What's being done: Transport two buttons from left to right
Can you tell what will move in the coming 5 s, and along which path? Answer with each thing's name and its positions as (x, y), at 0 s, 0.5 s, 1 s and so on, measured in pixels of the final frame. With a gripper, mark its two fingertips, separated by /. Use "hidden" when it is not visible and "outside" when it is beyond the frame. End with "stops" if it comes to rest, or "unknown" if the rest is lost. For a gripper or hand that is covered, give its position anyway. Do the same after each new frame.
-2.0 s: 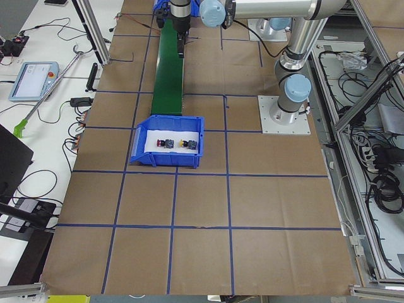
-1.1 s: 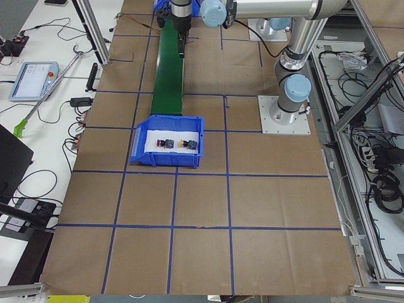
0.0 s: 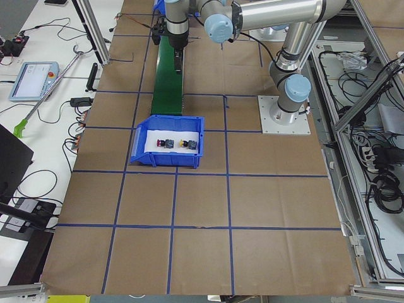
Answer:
robot's left gripper: (179, 74)/(180, 59) (183, 102)/(185, 85) (191, 122)/(193, 105) (188, 132)/(190, 115) (188, 139)/(190, 123) (187, 143)/(189, 127) (187, 148)/(189, 132) (187, 151)/(189, 135) (187, 150)/(189, 137) (187, 149)/(187, 141) (184, 147)/(185, 141)

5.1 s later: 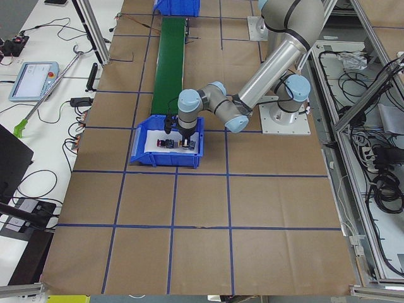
yellow-capped push button: (187, 145) (183, 133) (178, 122) (174, 109) (169, 85) (168, 80) (167, 82) (167, 84) (168, 82) hidden hidden
robot's left gripper: (183, 147)/(184, 140) (181, 140)/(181, 133) (180, 132)/(181, 125) (173, 113)/(173, 106) (168, 86)/(168, 80) (165, 86)/(165, 81) (166, 87)/(166, 82) (167, 88)/(166, 81) (165, 83)/(165, 71) (172, 68)/(171, 55) (173, 72)/(172, 59)

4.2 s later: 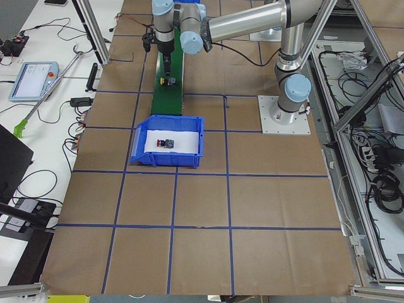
yellow-capped push button: (168, 81) hidden hidden hidden hidden hidden hidden (169, 61) (170, 59) (170, 56) (170, 54)
robot's left gripper: (168, 76)/(167, 64) (174, 65)/(174, 52) (171, 84)/(171, 70) (175, 109)/(176, 94) (177, 123)/(179, 106) (173, 131)/(175, 114) (168, 143)/(170, 127) (168, 148)/(170, 133) (167, 151)/(169, 136) (167, 150)/(168, 139) (164, 146)/(165, 139)

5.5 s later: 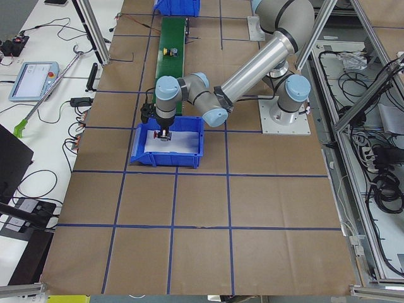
red-capped push button: (163, 135) (163, 123) (164, 106) (164, 88) (165, 85) (167, 91) (168, 94) (168, 91) (169, 88) (169, 87) (169, 82)
robot's left gripper: (164, 140)/(165, 132) (165, 127)/(166, 119) (164, 118)/(164, 110) (164, 92)/(164, 85) (168, 86)/(168, 80) (169, 95)/(169, 89) (169, 97)/(168, 89) (166, 88)/(166, 75) (172, 68)/(172, 54) (179, 59)/(179, 46) (179, 58)/(180, 45)
robot's right gripper: outside (186, 6)/outside (178, 15)/(178, 7) (174, 21)/(175, 13) (171, 25)/(172, 17) (169, 29)/(170, 21) (170, 33)/(171, 25) (171, 35)/(172, 27) (173, 36)/(173, 28) (173, 33)/(173, 29) (170, 15)/(170, 11)

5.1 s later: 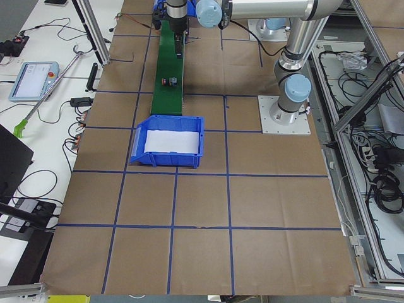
red-capped push button: (169, 81) (169, 79) (169, 76) (170, 74) (170, 71) (170, 67) (170, 65) (171, 62) (171, 60) (171, 57) (171, 55)
robot's right gripper: (170, 10)/(170, 6) outside outside outside (187, 2)/outside (187, 4)/(186, 1) (187, 2)/outside outside outside outside outside

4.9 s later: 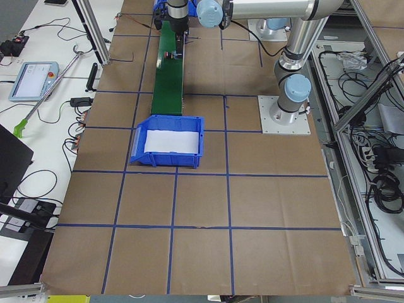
red-capped push button: (171, 55) (172, 52) (172, 50) (172, 47) (172, 45) (172, 42) (172, 40) (173, 38) (173, 36) (173, 34) hidden
robot's right gripper: outside (178, 2)/outside (178, 3)/outside (178, 3)/outside (176, 4)/outside (176, 12)/(177, 4) (175, 22)/(177, 14) (173, 30)/(174, 22) (173, 34)/(175, 26) (174, 37)/(176, 29) (174, 32)/(175, 28)

